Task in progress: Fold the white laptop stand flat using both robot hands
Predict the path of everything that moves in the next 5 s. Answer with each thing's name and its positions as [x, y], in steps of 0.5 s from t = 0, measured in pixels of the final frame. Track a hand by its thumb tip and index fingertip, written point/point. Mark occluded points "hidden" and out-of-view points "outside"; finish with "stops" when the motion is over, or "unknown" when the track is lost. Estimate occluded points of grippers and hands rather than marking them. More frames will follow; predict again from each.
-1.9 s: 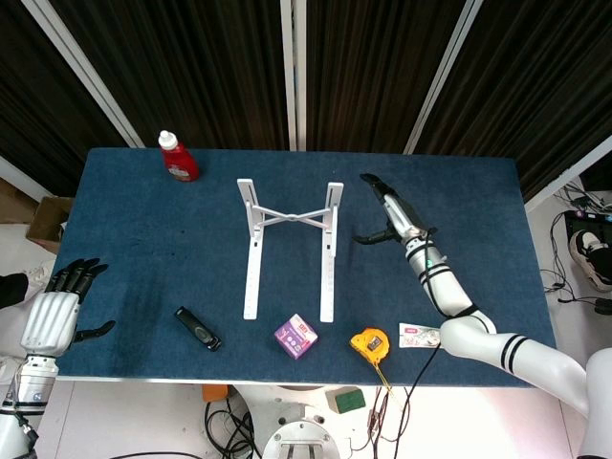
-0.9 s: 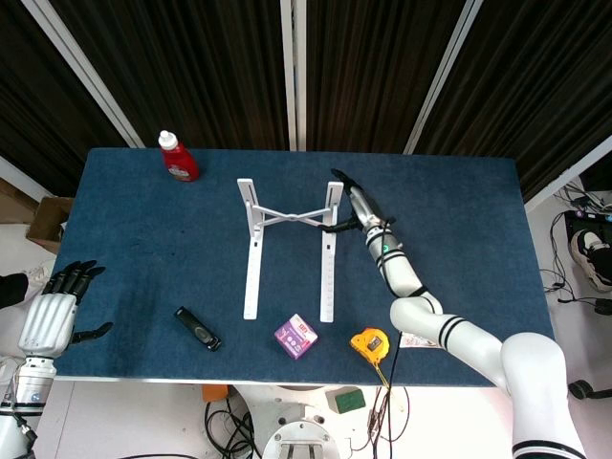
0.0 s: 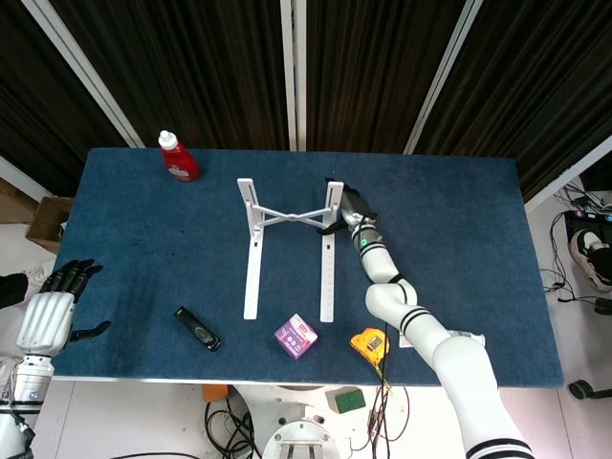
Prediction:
white laptop stand: [290, 243] [288, 244] [288, 244] [288, 243] [288, 243] [288, 243] [288, 243] [289, 241] [289, 240] [282, 251] [285, 261]
left robot hand: [109, 322]/[102, 267] [109, 322]/[102, 267] [108, 323]/[101, 267] [106, 324]/[99, 269] [125, 309]/[122, 253] [220, 300]/[232, 256] [259, 280]/[269, 242] [252, 263]/[259, 226] [218, 270]/[226, 230] [168, 293]/[175, 250] [166, 283]/[174, 239]
right robot hand: [318, 231]/[325, 179] [318, 231]/[321, 178] [327, 227]/[330, 177] [326, 222]/[335, 179] [323, 232]/[325, 176] [373, 231]/[380, 163] [393, 233]/[406, 164] [395, 236]/[409, 169] [357, 233]/[368, 172] [315, 252]/[312, 188] [359, 291]/[348, 226]

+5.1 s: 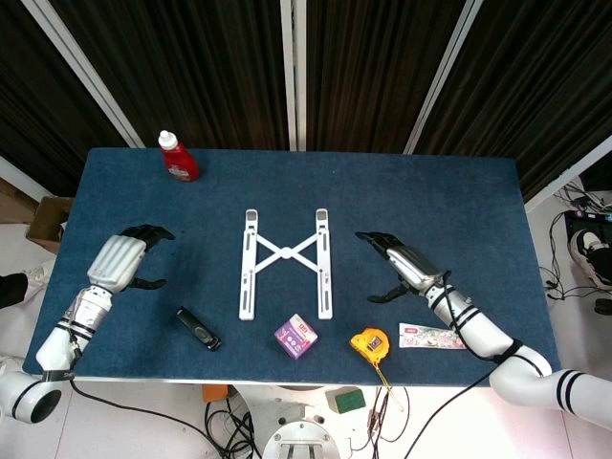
white laptop stand: [286, 263] [286, 263] [286, 263] [287, 263] [290, 262] [295, 262] [297, 262] [297, 262] stops
left robot hand: [165, 281]/[174, 237] [211, 270]/[232, 219] [236, 264]/[260, 212] [239, 263]/[265, 211] [249, 262]/[273, 212] [262, 264]/[288, 213] [271, 261]/[294, 208] [237, 250]/[251, 192] [203, 249]/[207, 187] [188, 250]/[189, 186] [173, 251]/[175, 188]
right robot hand: [368, 298]/[356, 233] [368, 293]/[343, 254] [358, 297]/[338, 273] [342, 296]/[323, 275] [329, 296]/[310, 274] [324, 293]/[305, 270] [323, 293]/[303, 269] [315, 302]/[286, 279] [308, 310]/[270, 287] [307, 306]/[266, 280] [305, 296]/[269, 269]

